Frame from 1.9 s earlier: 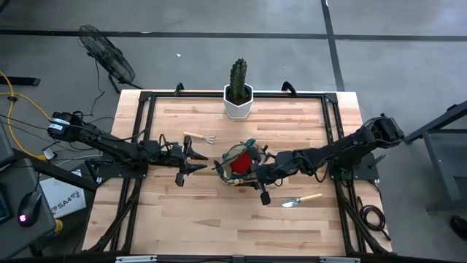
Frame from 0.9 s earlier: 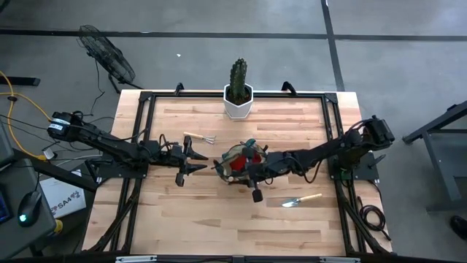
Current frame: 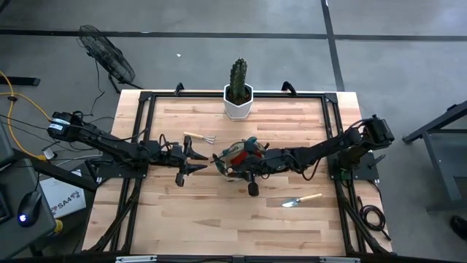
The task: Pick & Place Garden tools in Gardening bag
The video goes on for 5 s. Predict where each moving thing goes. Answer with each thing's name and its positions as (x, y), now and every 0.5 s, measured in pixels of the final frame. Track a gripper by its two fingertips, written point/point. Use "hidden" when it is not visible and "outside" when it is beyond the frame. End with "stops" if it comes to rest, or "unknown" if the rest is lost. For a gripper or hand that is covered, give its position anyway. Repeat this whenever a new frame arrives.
robot's right gripper: (229, 173)/(228, 170) (228, 171)/(228, 167) (228, 172)/(229, 162) (233, 171)/(233, 161) (241, 168)/(241, 158) (243, 176)/(241, 166) (243, 185)/(242, 184) (238, 189)/(238, 189) (235, 176)/(235, 176) (236, 173)/(236, 173) (234, 181)/(234, 181)

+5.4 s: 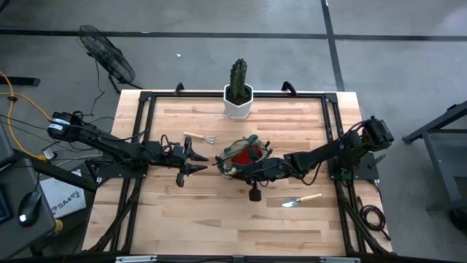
robot's right gripper: (233, 177)/(233, 177) (233, 169)/(233, 169) (238, 169)/(238, 169) (242, 175)/(242, 175) (245, 176)/(245, 176) (245, 182)/(244, 178) (239, 184)/(237, 171) (236, 183)/(234, 170) (233, 180)/(232, 170) (233, 177)/(232, 173) (233, 174)/(233, 170)

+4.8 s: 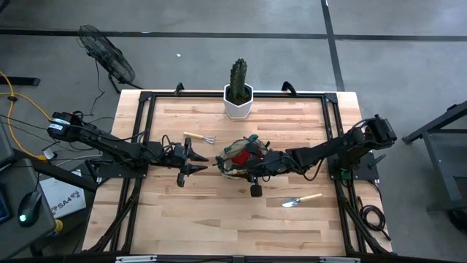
green gardening bag with red lining: (243, 158) (243, 156) (245, 152) (246, 148) (248, 145) stops
robot's left gripper: (209, 161)/(208, 167) (209, 161)/(208, 167) (209, 161)/(208, 167) (209, 161)/(208, 167) (209, 161)/(208, 167) (209, 161)/(208, 167) (209, 161)/(208, 167) (209, 161)/(208, 167) (209, 161)/(208, 167) (203, 158)/(202, 165) (197, 157)/(196, 163)
robot's right gripper: (233, 174)/(232, 171) (233, 171)/(233, 168) (234, 164)/(234, 161) (235, 158)/(236, 155) (238, 154)/(239, 151) (237, 159)/(238, 156) (236, 158)/(238, 153) (236, 160)/(239, 149) (248, 156)/(252, 144) (268, 157)/(272, 145) (288, 181)/(290, 169)

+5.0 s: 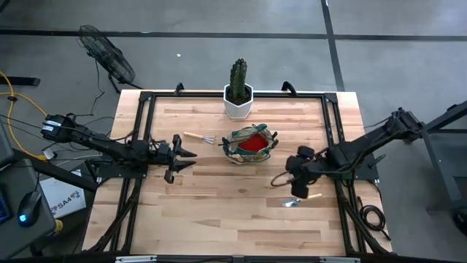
robot's right gripper: (288, 181)/(290, 169) (302, 196)/(303, 184) (308, 198)/(314, 189) (319, 193)/(329, 190) (313, 196)/(324, 194) (316, 200)/(322, 190) (318, 199)/(318, 187) (321, 201)/(320, 190) (319, 200)/(318, 190) (318, 199)/(317, 195) (315, 205)/(316, 202)

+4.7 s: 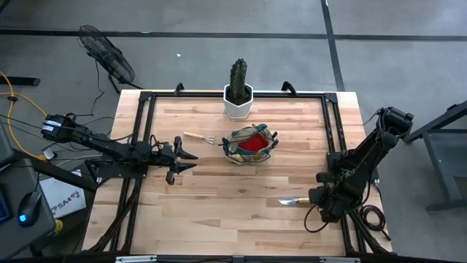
small trowel with wooden handle: (298, 201) (295, 204) (285, 196) (275, 189) (266, 182) (263, 177) (260, 173) stops
robot's left gripper: (198, 159)/(197, 165) (198, 159)/(197, 165) (199, 159)/(198, 166) (217, 161)/(216, 168) (239, 165)/(238, 172) (261, 166)/(259, 173) (264, 171)/(261, 177) (258, 167)/(256, 173) (251, 161)/(249, 166) (250, 165)/(250, 166) (250, 166)/(250, 166)
robot's right gripper: (317, 201)/(317, 198) (311, 210)/(311, 207) (308, 217)/(308, 214) (308, 213)/(308, 210) (286, 189)/(286, 188) (280, 186)/(281, 184) (278, 182)/(278, 180) stops

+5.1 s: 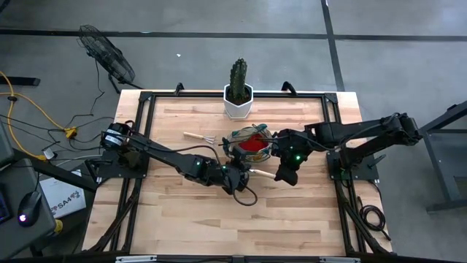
small trowel with wooden handle: (258, 172) (258, 173) (260, 171) (263, 168) (268, 167) (261, 153) stops
robot's left gripper: (250, 166)/(250, 166) (249, 166)/(249, 166) (249, 164)/(249, 164) (257, 168)/(257, 168) (269, 165)/(269, 165) (262, 156)/(262, 156) (262, 158)/(262, 158) stops
robot's right gripper: (276, 181)/(277, 178) (278, 182)/(278, 178) (288, 170)/(288, 166) (294, 161)/(294, 155) (288, 160)/(289, 153) (285, 158)/(285, 151) (267, 154)/(267, 146) (268, 152)/(267, 145) (259, 152)/(259, 141) (265, 151)/(264, 141) (265, 152)/(263, 142)

